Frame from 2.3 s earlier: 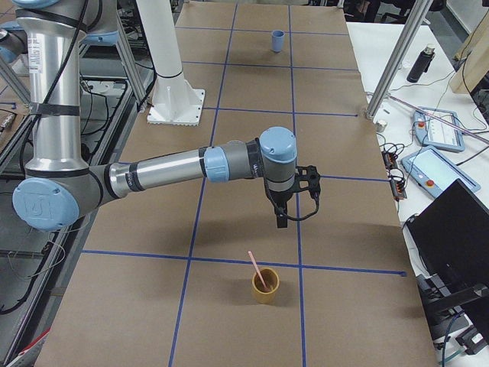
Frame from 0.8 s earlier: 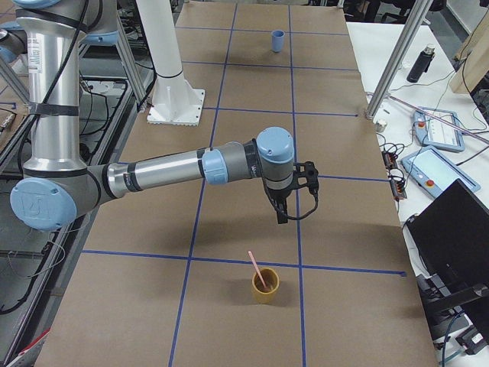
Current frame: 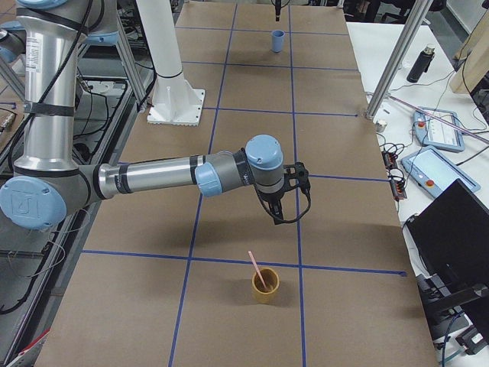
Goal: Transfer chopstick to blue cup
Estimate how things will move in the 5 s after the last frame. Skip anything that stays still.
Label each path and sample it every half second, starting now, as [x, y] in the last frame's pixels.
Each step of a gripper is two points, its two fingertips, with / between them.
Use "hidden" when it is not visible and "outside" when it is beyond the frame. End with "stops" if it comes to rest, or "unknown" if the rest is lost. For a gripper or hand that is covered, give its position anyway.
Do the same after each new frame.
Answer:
blue cup: [277, 41] [277, 41] [277, 41] [279, 44] [281, 50] [283, 56] [277, 71] [267, 92] [262, 100] stops
robot's left gripper: [277, 18]/[276, 25] [279, 28]/[280, 34] [278, 31]/[279, 38] [277, 35]/[277, 41] [277, 40]/[277, 42] [284, 44]/[284, 44] [274, 73]/[274, 73] [265, 92]/[265, 92] [259, 96]/[260, 96] [259, 97]/[259, 98] [260, 84]/[262, 93]

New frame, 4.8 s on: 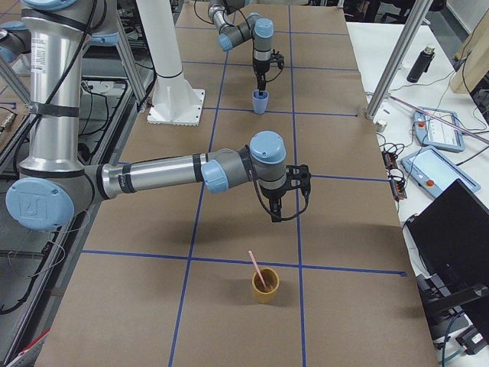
robot's left gripper: [259, 93]/[260, 97] [261, 80]/[263, 89] stops
robot's right gripper: [276, 195]/[277, 219] [263, 210]/[259, 236] [253, 224]/[241, 250] [255, 230]/[243, 255] [259, 230]/[247, 255] [256, 240]/[246, 260] [256, 244]/[247, 263] [256, 250]/[248, 265] [253, 255]/[250, 263] [252, 259]/[250, 261] [252, 262]/[250, 264]

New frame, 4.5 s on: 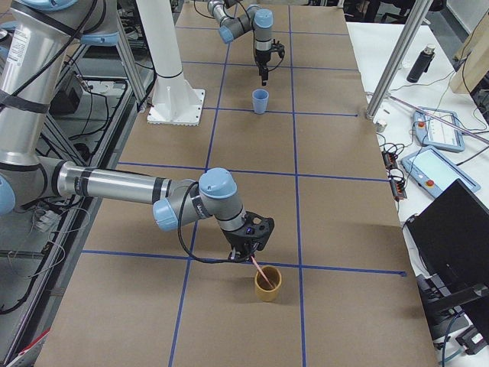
pink chopstick: [262, 273] [262, 265] [262, 257] [263, 243] [271, 203] [279, 162] [280, 129] [272, 109] [263, 90] [259, 87] [258, 97]
robot's left gripper: [261, 79]/[263, 88] [261, 79]/[263, 88] [260, 79]/[263, 88] [261, 79]/[263, 88] [262, 79]/[264, 87] [267, 67]/[268, 75] [276, 49]/[276, 57] [278, 39]/[278, 46] stops
robot's right gripper: [252, 259]/[250, 261] [252, 262]/[250, 265] [250, 253]/[248, 256] [249, 230]/[248, 233] [252, 203]/[251, 206] [268, 161]/[267, 164] [278, 102]/[277, 104] [263, 68]/[262, 69] [257, 67]/[256, 68] [255, 74]/[253, 76] [259, 73]/[252, 80]

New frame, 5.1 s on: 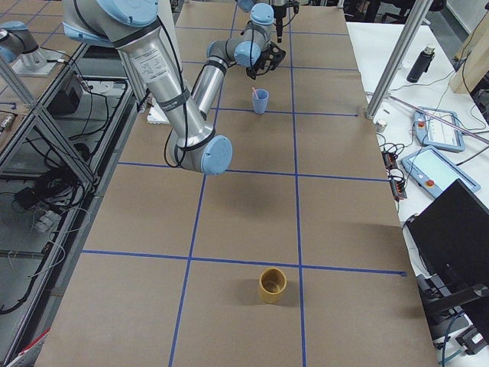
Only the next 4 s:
robot's left gripper: [278, 39]/[279, 46] [281, 33]/[280, 40] [284, 19]/[281, 26] [283, 12]/[280, 18] [279, 10]/[276, 16] [277, 5]/[275, 11] stops
robot's right gripper: [261, 72]/[254, 81] [278, 85]/[266, 101] [278, 144]/[274, 164] [267, 199]/[269, 223] [265, 209]/[268, 235] [267, 210]/[270, 236] [267, 213]/[269, 240] [268, 210]/[272, 235] [268, 207]/[272, 232]

